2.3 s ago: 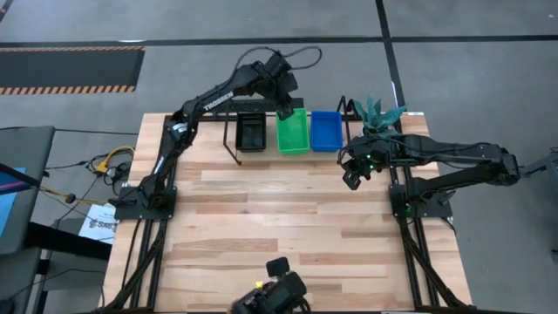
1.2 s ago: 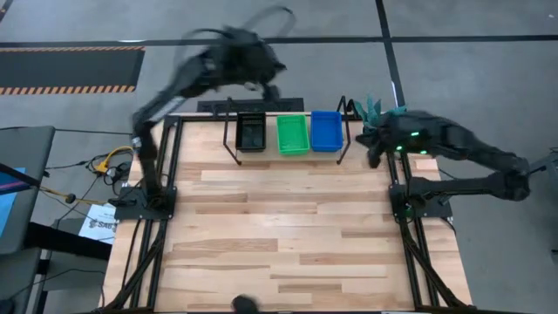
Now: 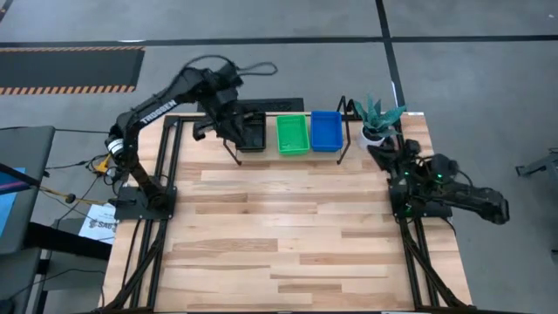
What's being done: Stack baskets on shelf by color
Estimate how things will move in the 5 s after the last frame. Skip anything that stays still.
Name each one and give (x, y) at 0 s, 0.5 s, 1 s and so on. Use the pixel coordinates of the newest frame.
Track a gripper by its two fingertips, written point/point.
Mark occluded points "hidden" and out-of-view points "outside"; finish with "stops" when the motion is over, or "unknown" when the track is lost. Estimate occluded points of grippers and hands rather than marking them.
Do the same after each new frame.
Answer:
robot's left gripper: (245, 144)/(244, 144) (253, 178)/(253, 178) (266, 96)/(266, 97) (191, 56)/(191, 57) (199, 83)/(199, 84) (205, 133)/(206, 133) (210, 149)/(210, 149) (210, 152)/(210, 153) (203, 148)/(203, 148) (198, 152)/(199, 153) (211, 171)/(212, 172)
robot's right gripper: (369, 148)/(368, 146) (361, 150)/(360, 149) (360, 159)/(360, 157) (362, 158)/(361, 156) (362, 159)/(361, 157) (362, 162)/(360, 160) (359, 161)/(358, 159) (359, 163)/(358, 160) (352, 169)/(352, 166) (351, 174)/(351, 172) (361, 188)/(359, 185)

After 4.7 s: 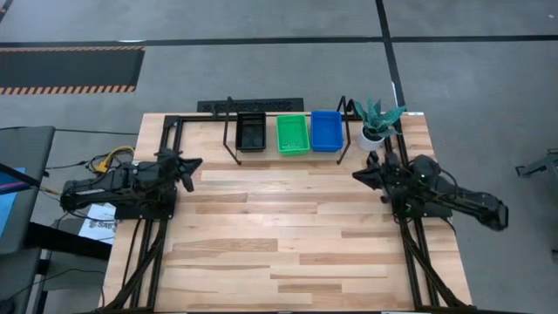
robot's left gripper: (202, 159)/(203, 159) (216, 174)/(216, 174) (218, 179)/(218, 180) stops
robot's right gripper: (354, 176)/(353, 173) (357, 198)/(356, 195) (357, 191)/(355, 187) (354, 197)/(352, 193) stops

